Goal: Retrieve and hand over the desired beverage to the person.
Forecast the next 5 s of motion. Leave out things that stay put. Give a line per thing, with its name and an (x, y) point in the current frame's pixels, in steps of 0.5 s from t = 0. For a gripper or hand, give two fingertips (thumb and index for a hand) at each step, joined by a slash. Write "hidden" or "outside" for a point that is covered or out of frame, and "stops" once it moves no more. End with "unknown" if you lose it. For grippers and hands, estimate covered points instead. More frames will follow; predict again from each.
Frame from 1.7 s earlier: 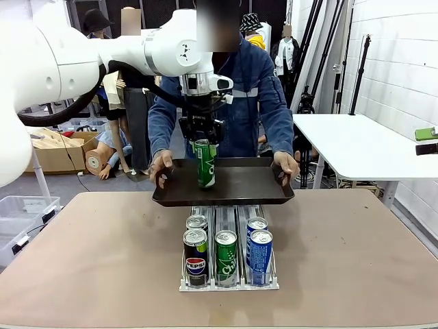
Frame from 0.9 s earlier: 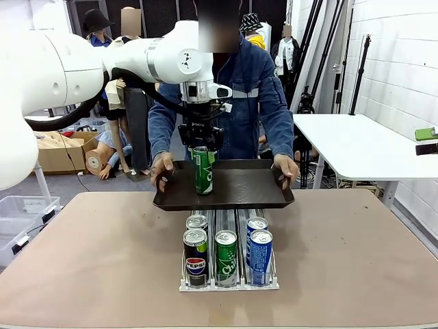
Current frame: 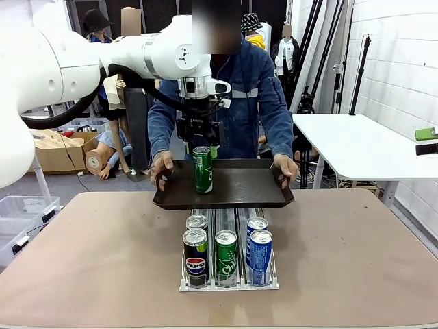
green soda can: (203, 170) (203, 169) (204, 168) (204, 167) (205, 167) (205, 165) (206, 150) (208, 126) (208, 127) (207, 135) (210, 144)
dark serving tray: (223, 184) (224, 183) (224, 182) (224, 182) (224, 181) (224, 179) (225, 165) (227, 141) (224, 140) (221, 146) (224, 155)
hand on the left: (170, 167)/(162, 188) (170, 166)/(163, 188) (171, 165)/(163, 187) (171, 164)/(163, 186) (171, 163)/(164, 185) (172, 161)/(164, 183) (174, 147)/(166, 168) (181, 125)/(173, 142) (182, 127)/(176, 142) (185, 136)/(179, 148) (198, 146)/(190, 158)
hand on the right: (287, 173)/(284, 187) (287, 172)/(284, 186) (287, 171)/(284, 185) (287, 171)/(284, 185) (287, 171)/(285, 184) (287, 169)/(285, 183) (286, 154)/(283, 168) (276, 126)/(278, 142) (267, 127)/(270, 141) (261, 136)/(263, 147) (263, 147)/(264, 157)
robot's left gripper: (213, 157)/(192, 153) (215, 143)/(190, 138) (215, 142)/(190, 138) (215, 142)/(190, 138) (215, 142)/(190, 138) (213, 139)/(189, 135) (185, 99)/(160, 105) (127, 105)/(107, 120) (94, 132)/(82, 154) (88, 140)/(82, 164) (88, 146)/(84, 170)

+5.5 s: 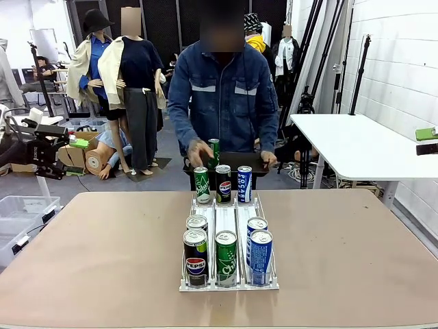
black Pepsi can: (224, 184) (224, 184) (224, 180) (219, 149) (219, 124) (220, 119) (220, 121) (221, 137) (222, 153) (223, 168) (224, 181)
hand on the left: (212, 156)/(201, 167) (231, 172)/(214, 184) (232, 170)/(216, 184) (227, 140)/(210, 155) (228, 115)/(211, 131) (229, 111)/(212, 127) (229, 113)/(212, 129) (230, 128)/(213, 144) (231, 144)/(213, 160) (232, 159)/(214, 174) (232, 171)/(215, 185)

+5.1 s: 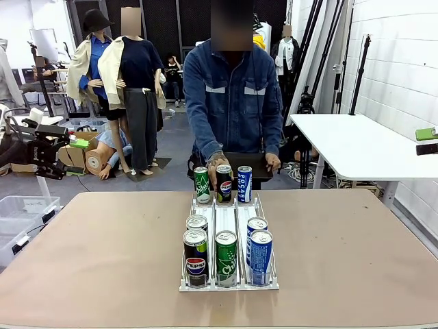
hand on the left: (233, 173)/(216, 187) (203, 167)/(194, 179) (186, 161)/(181, 172) (186, 156)/(179, 167) (186, 155)/(179, 166) (186, 153)/(180, 165) (186, 153)/(180, 164) (186, 152)/(180, 164) outside outside outside
hand on the right: (270, 162)/(269, 171) (268, 162)/(267, 171) (266, 161)/(265, 170) (264, 159)/(264, 168) (264, 158)/(264, 167) stops
robot's left gripper: (87, 147)/(83, 171) (87, 147)/(83, 171) (87, 147)/(83, 171) (87, 147)/(83, 171) (105, 145)/(100, 169) (153, 156)/(139, 176) (182, 176)/(160, 189) (199, 198)/(171, 203) (204, 208)/(175, 206) (211, 221)/(180, 217) (211, 234)/(179, 227)

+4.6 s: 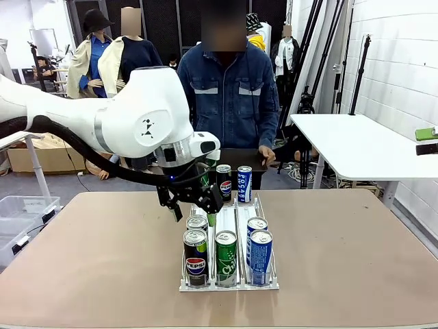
black Pepsi can: (196, 258) (196, 258) (196, 258) (196, 258) (196, 258) (196, 258) (196, 258) (196, 258) (195, 250) (193, 240) (192, 230)
robot's left gripper: (212, 224)/(181, 219) (211, 236)/(179, 229) (210, 244)/(178, 236) (211, 247)/(178, 239) (211, 248)/(180, 240) (211, 250)/(179, 242) (210, 248)/(183, 242) (208, 251)/(187, 246) (208, 251)/(186, 246) (208, 251)/(186, 246) (205, 227)/(183, 222)

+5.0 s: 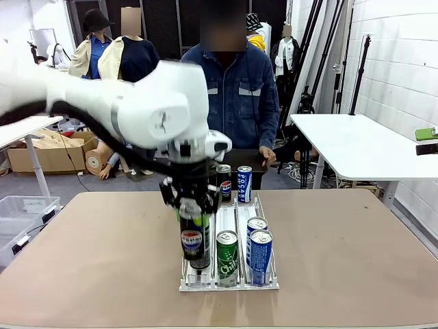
green soda can: hidden (211, 152) (210, 152) (210, 152) (209, 152) (207, 146) (205, 139) (203, 132) (202, 143) (202, 154) (203, 164)
dark serving tray: (224, 160) (224, 161) (223, 161) (223, 161) (223, 160) (221, 155) (219, 149) (217, 143) (218, 156) (220, 169) (223, 180)
black Pepsi can: (192, 230) (160, 173) (134, 162) (111, 163) (87, 164) (82, 164) (82, 164) (82, 164) (103, 151) (123, 138) (159, 126)
black Pepsi can: (198, 242) (197, 255) stops
hand on the left: outside (186, 154)/(179, 164) (186, 153)/(179, 164) (186, 153)/(178, 164) (185, 153)/(177, 164) (184, 147)/(176, 159) (182, 139)/(174, 152) (180, 132)/(172, 146) (176, 143)/(167, 159) (172, 155)/(162, 172) (163, 166)/(160, 184)
hand on the right: (265, 156)/(264, 164) (265, 156)/(264, 165) (264, 156)/(264, 165) (264, 155)/(263, 164) (264, 155)/(263, 164) (263, 149)/(262, 158) (263, 141)/(262, 151) (263, 133)/(261, 145) (272, 145)/(271, 158) (282, 158)/(280, 171) (288, 166)/(285, 181)
robot's left gripper: (205, 227)/(183, 222) (181, 166)/(158, 162) (126, 144)/(104, 141) (93, 155)/(72, 150) (94, 158)/(72, 153) (94, 157)/(73, 153) (94, 157)/(73, 153) (94, 157)/(73, 153) (95, 158)/(74, 153) (129, 137)/(109, 130) (171, 122)/(153, 116)

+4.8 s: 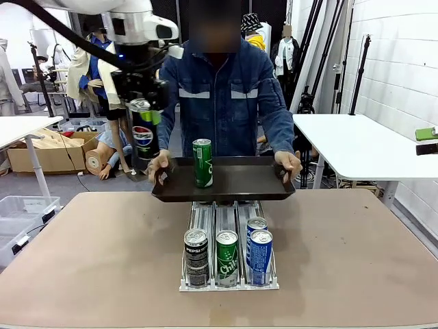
green soda can: (203, 163) (203, 166) (203, 168) stops
black Pepsi can: (144, 129) (180, 122) (211, 122) (230, 133) (239, 145) (242, 155) (243, 163) (241, 167) (238, 172) stops
hand on the left: (165, 164)/(161, 182) (160, 168)/(160, 186) (158, 170)/(160, 189) stops
hand on the right: (288, 166)/(285, 181) (288, 167)/(285, 181) (289, 169)/(286, 182) (290, 171)/(287, 185) stops
robot's left gripper: (153, 124)/(134, 118) (195, 117)/(177, 111) (226, 115)/(207, 110) (243, 128)/(225, 123) (251, 140)/(233, 134) (254, 151)/(237, 144) (255, 159)/(239, 152) (252, 165)/(236, 158) (250, 169)/(234, 162) stops

